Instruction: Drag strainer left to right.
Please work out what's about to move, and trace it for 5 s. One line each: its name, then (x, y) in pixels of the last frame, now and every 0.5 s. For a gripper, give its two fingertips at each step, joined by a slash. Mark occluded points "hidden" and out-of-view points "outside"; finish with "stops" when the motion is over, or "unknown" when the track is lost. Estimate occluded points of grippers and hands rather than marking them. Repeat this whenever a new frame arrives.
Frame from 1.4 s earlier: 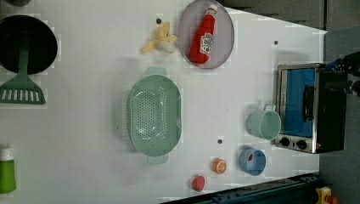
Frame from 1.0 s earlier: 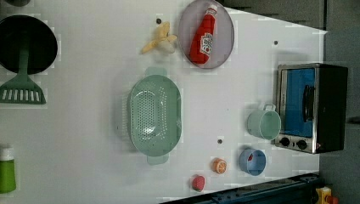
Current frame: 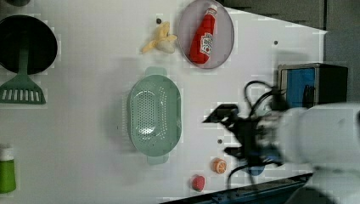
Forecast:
green oval strainer: (156, 116) (156, 116) (156, 116) (158, 115) (159, 115) (161, 116) (173, 115) (192, 114) (211, 113) (227, 112) (236, 113)
black two-finger gripper: (202, 122)/(224, 150) (155, 116)/(168, 146) (139, 102)/(147, 131) (146, 99)/(152, 127) (154, 96)/(156, 123) (159, 100)/(161, 126) (176, 100)/(177, 126) (194, 99)/(195, 124) (212, 98)/(213, 122) (227, 97)/(228, 120) (236, 99)/(237, 121)

